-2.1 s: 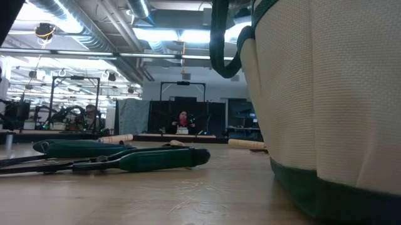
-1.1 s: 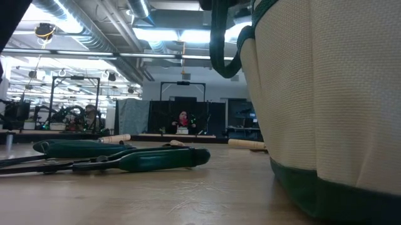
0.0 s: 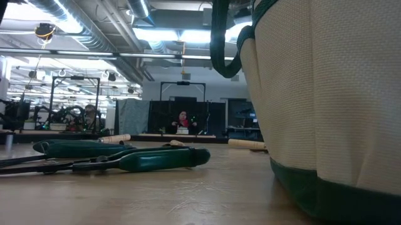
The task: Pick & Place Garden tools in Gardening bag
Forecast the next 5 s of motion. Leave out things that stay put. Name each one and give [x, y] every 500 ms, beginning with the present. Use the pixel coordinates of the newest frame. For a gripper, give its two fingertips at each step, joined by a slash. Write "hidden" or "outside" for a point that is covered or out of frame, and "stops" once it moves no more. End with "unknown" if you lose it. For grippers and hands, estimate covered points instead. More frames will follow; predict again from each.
beige and green canvas gardening bag: [327, 102] [327, 102] [327, 102] [327, 102] [327, 102] [327, 102] [325, 102] [317, 103] [311, 103] stops
black robot gripper: outside outside outside [206, 1]/[202, 2] outside outside outside outside [181, 8]/[178, 12] [189, 38]/[185, 44] [202, 48]/[198, 53]

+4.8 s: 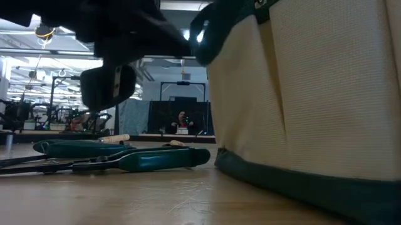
black robot gripper: [194, 48]/[190, 53] [215, 48]/[211, 53] [211, 56]/[207, 61] [211, 57]/[207, 61] [207, 54]/[204, 58] stops

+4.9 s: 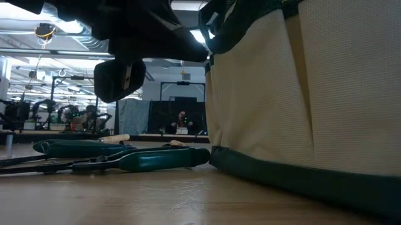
black robot gripper: [207, 54]/[204, 59] [205, 57]/[201, 63] [203, 59]/[200, 65] stops

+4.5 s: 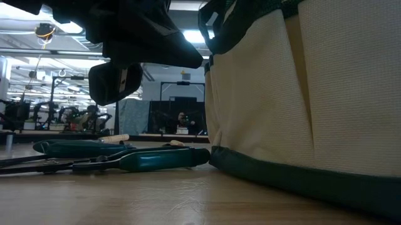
beige and green canvas gardening bag: [305, 99] [305, 100] [304, 100] [305, 99] [309, 94] [312, 91] [316, 89] [317, 89] [314, 92] [309, 97] [306, 99]
black robot gripper: [202, 59]/[199, 65] [202, 59]/[199, 65] [202, 59]/[199, 65] [202, 59]/[198, 65] [202, 59]/[198, 65] [202, 59]/[198, 65] [202, 59]/[198, 65] [202, 59]/[198, 65] [201, 58]/[198, 65] [200, 58]/[197, 64] [196, 54]/[192, 60]

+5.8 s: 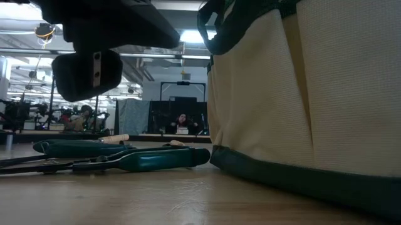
beige and green canvas gardening bag: [306, 99] [299, 102] [292, 105] [290, 104] stops
black robot gripper: [179, 38]/[175, 45] [193, 32]/[189, 38] [206, 25]/[202, 31] [207, 13]/[202, 17] [206, 1]/[200, 5] outside [142, 43]/[138, 44] [97, 79]/[93, 79] [75, 96]/[71, 96] [79, 94]/[74, 95] [81, 92]/[76, 93]

